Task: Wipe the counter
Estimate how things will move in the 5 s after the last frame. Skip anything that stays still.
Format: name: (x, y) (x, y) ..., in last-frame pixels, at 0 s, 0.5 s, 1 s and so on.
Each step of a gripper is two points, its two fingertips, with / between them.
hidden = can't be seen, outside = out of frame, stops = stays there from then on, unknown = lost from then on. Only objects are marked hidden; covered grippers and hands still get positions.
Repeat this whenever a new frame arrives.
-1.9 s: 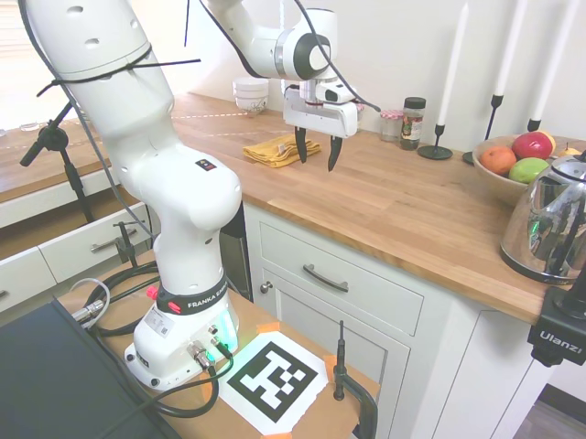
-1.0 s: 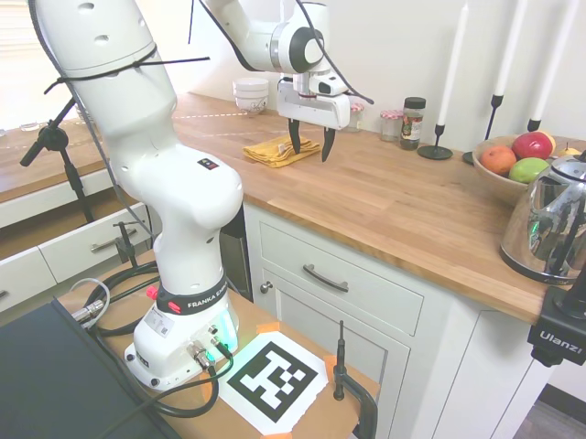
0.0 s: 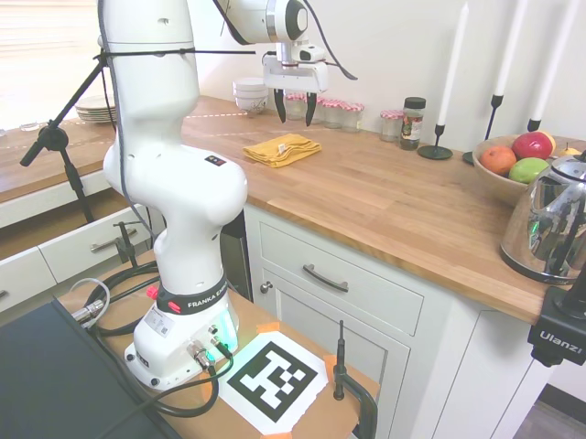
folded yellow cloth: (282, 150) (282, 150) (282, 150) (282, 150) (282, 150) (284, 150) (290, 151) (293, 152) (293, 152) (304, 154) (323, 159)
gripper: (308, 121)/(286, 118) (301, 121)/(280, 119) (304, 134)/(282, 131) (306, 142)/(285, 140) (310, 148)/(289, 145) (311, 148)/(290, 146) (310, 148)/(295, 146) (306, 147)/(299, 146) (303, 146)/(303, 146) (304, 147)/(304, 147) (333, 154)/(333, 154)

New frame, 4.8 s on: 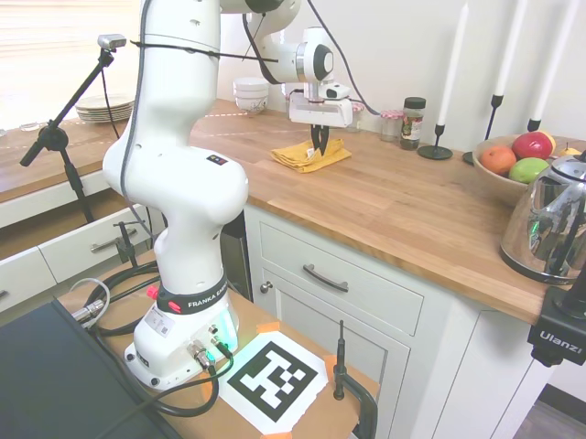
folded yellow cloth: (310, 155) (341, 165) (371, 175) (397, 184) (401, 185) (392, 181) (367, 172) (326, 161) (302, 154) (288, 150) (284, 149)
gripper: (320, 150)/(320, 150) (347, 158)/(347, 158) (383, 170)/(383, 170) (411, 182)/(411, 182) (413, 184)/(413, 184) (408, 181)/(408, 181) (380, 169)/(380, 169) (336, 156)/(336, 156) (312, 149)/(312, 149) (296, 144)/(296, 144) (294, 144)/(294, 144)

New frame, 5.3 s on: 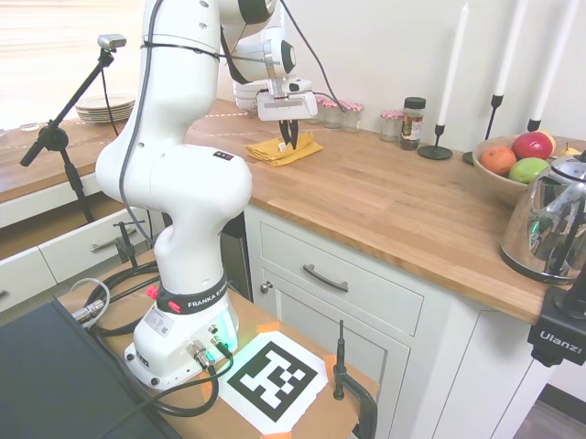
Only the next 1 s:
gripper: (293, 144)/(293, 144) (298, 143)/(292, 143) (304, 134)/(288, 135)

